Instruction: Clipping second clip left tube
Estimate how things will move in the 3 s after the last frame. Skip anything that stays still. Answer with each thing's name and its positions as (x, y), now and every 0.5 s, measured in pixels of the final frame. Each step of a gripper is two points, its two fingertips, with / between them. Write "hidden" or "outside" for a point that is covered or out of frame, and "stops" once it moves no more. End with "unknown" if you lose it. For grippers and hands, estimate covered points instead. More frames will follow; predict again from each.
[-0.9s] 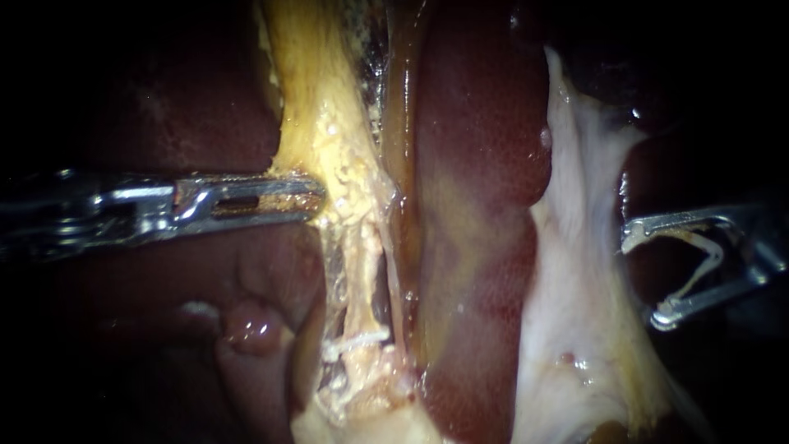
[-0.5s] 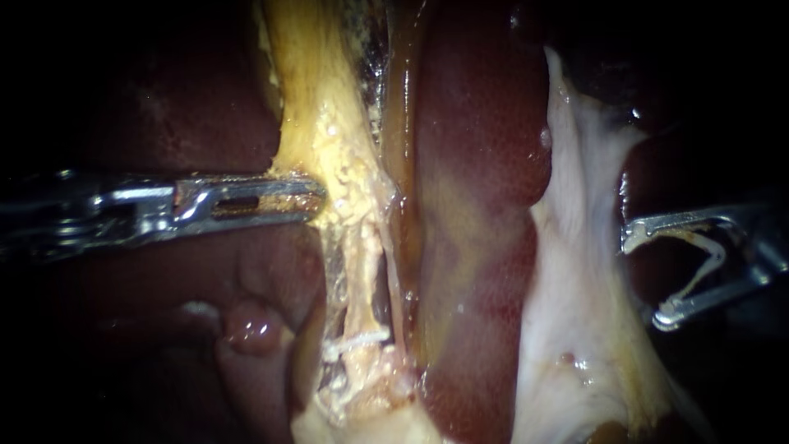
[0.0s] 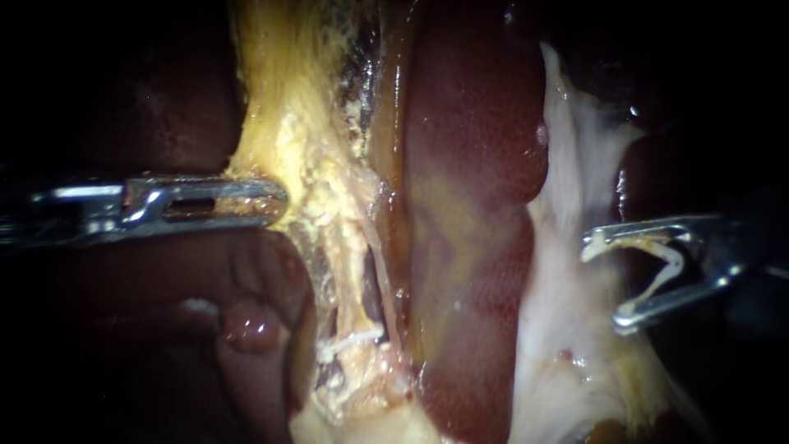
white surgical clip: (644, 273) (484, 321) (413, 311) (391, 308) (372, 317) (359, 328) (353, 340)
yellow gallbladder: (300, 110) (290, 113) (288, 115) stops
pale tissue tube: (349, 285) (344, 286) (342, 287) (338, 288) (329, 289) (329, 290) (327, 295)
left gripper: (287, 199)/(282, 213) (273, 203)/(268, 217) (269, 207)/(264, 222) stops
right gripper: (586, 238)/(616, 326) (436, 288)/(456, 367) (369, 285)/(385, 355) (352, 280)/(362, 347) (339, 289)/(341, 358) (330, 297)/(325, 371) (325, 310)/(327, 385)

